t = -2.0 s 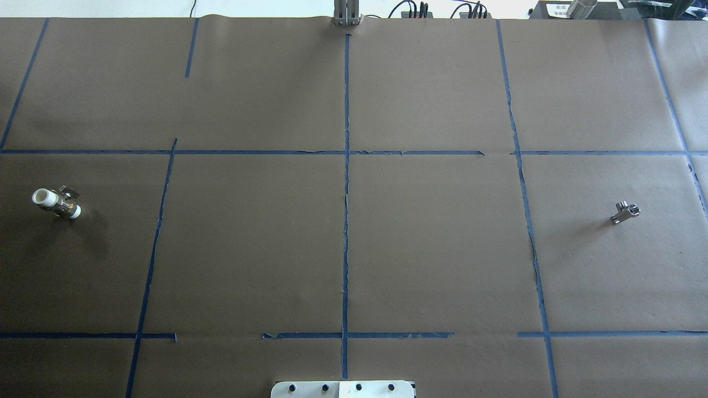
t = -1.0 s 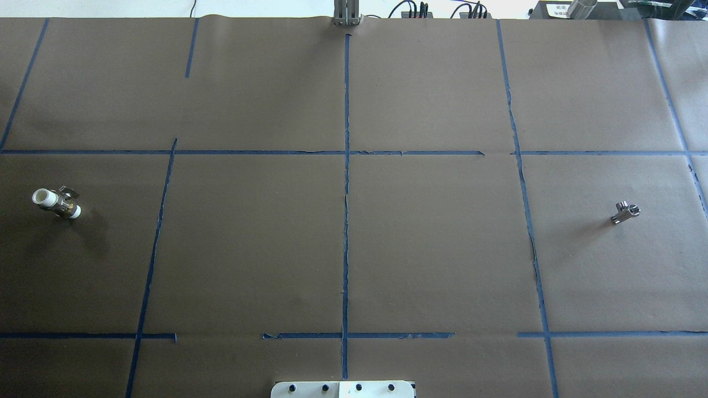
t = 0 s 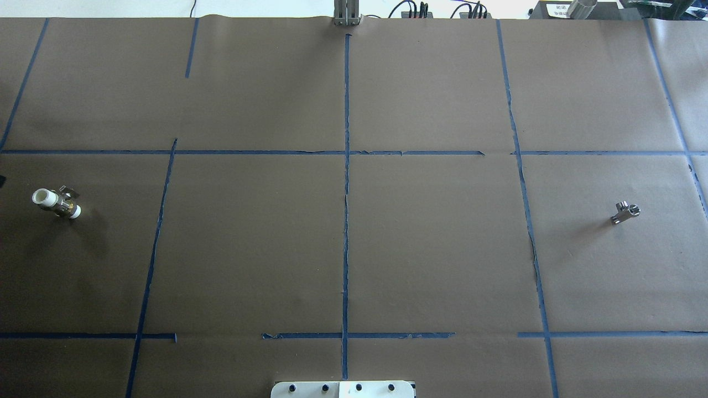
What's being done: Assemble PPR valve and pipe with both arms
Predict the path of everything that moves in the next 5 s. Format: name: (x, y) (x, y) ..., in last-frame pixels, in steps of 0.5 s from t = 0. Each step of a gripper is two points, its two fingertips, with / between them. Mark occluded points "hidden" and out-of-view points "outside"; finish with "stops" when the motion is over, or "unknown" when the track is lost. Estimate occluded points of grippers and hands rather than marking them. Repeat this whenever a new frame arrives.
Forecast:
white and brass PPR valve: (56, 203) (56, 203) (56, 203) (56, 203) (56, 203) (57, 203) (58, 203) (59, 202) (64, 189) (108, 156) (195, 163)
robot's left gripper: outside/(1, 182) (25, 187)/(65, 195) (27, 192)/(68, 199) (24, 194)/(64, 201) (21, 196)/(61, 203) (33, 199)/(56, 203) (37, 197)/(55, 200) (38, 196)/(53, 198) (43, 182)/(58, 184) (88, 149)/(105, 148) (178, 151)/(197, 147)

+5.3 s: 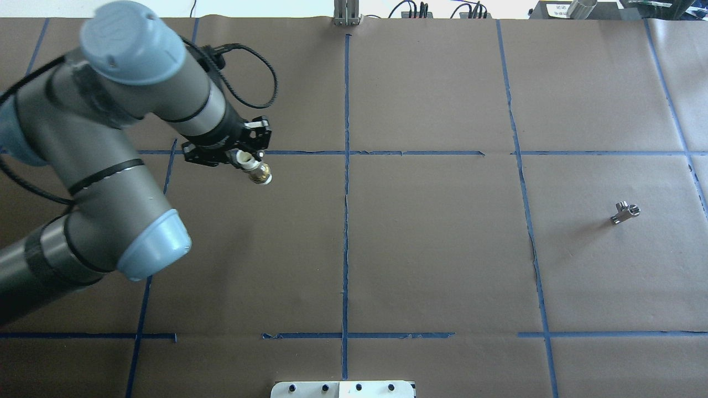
white and brass PPR valve: (252, 167) (283, 182) (314, 196) (345, 211) stops
robot's left gripper: (240, 163)/(258, 157) (317, 173)/(333, 166) (339, 202)/(354, 196) (339, 210)/(354, 204) (331, 213)/(361, 201) (318, 211)/(361, 197) (240, 197)/(288, 197) (100, 159)/(147, 172) outside outside outside
robot's right gripper: outside outside outside outside outside outside outside outside outside outside (670, 197)/outside

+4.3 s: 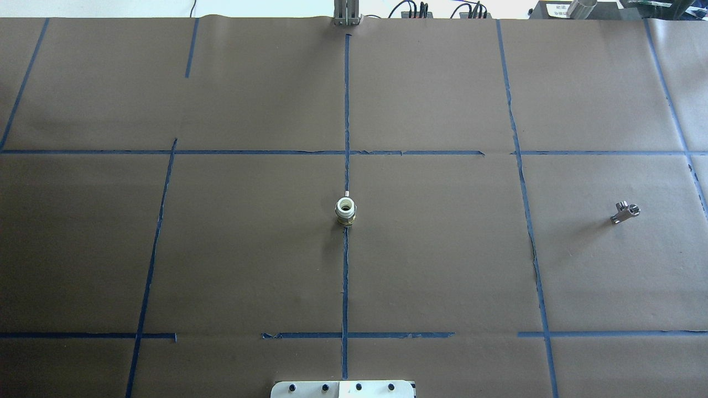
small metal pipe fitting: (625, 212) (625, 212) (625, 212) (625, 212) (625, 212) (621, 208) (598, 188) (507, 169) (399, 167) (353, 178) (343, 192)
robot's right gripper: outside (700, 192)/outside (628, 202)/(666, 196) (614, 210)/(650, 205) (612, 215)/(644, 210) (615, 212)/(626, 210) (592, 194)/(604, 192) (507, 165)/(521, 165) (388, 167)/(403, 170) (336, 177)/(350, 183) (337, 190)/(350, 197)

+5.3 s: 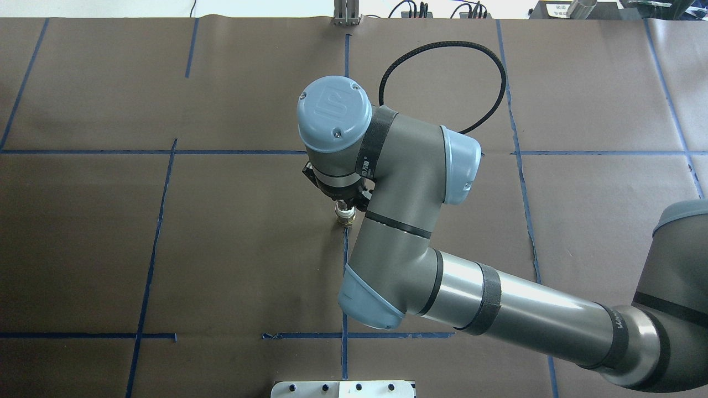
robot's right gripper: (337, 197)/(350, 204) (338, 199)/(351, 206) (339, 196)/(352, 203) (340, 196)/(353, 202) (340, 196)/(353, 203) (340, 197)/(353, 204) (340, 199)/(353, 205) (339, 199)/(352, 206) (329, 193)/(361, 209) (325, 178)/(367, 196) (373, 134)/(418, 146)

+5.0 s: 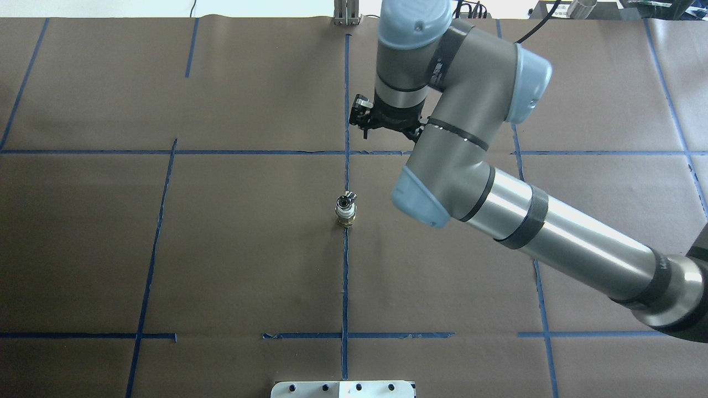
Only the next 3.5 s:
robot's right gripper: (373, 134)/(418, 146) (502, 88)/(548, 90) (656, 102)/(698, 94) outside outside outside stops

